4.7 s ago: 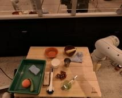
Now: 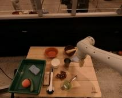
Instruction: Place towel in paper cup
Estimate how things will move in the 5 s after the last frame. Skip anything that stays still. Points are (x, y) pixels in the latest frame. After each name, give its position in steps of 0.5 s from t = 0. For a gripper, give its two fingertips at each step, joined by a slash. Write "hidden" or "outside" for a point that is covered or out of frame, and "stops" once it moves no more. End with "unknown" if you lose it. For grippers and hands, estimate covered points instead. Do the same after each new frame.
robot's right gripper: (81, 67)/(76, 55) (84, 66)/(79, 55) (82, 65)/(77, 54) (82, 64)/(79, 53) (81, 63)/(79, 53) (81, 62)/(80, 52) (81, 61)/(81, 52) (81, 62)/(80, 53) (81, 63)/(81, 53) (82, 63)/(81, 54) (82, 64)/(82, 55)

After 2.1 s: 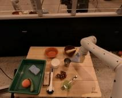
robot's right gripper: (81, 63)/(79, 53) (81, 62)/(80, 52) (81, 61)/(81, 52) (81, 62)/(81, 53) (81, 63)/(81, 54) (82, 64)/(81, 54) (82, 64)/(82, 55) (82, 64)/(82, 57) (82, 63)/(82, 57) (82, 63)/(82, 57) (83, 60)/(83, 57)

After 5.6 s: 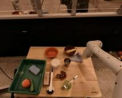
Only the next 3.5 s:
blue-grey towel: (77, 58) (77, 58) (77, 58) (77, 58) (77, 58) (78, 58) (80, 55) (82, 53)
robot's right gripper: (83, 63)/(83, 55) (83, 63)/(83, 52) (81, 62)/(81, 51) (80, 62)/(80, 52) (80, 59)/(80, 56) (80, 57)/(80, 56) (83, 53)/(83, 52) (84, 49)/(84, 48)

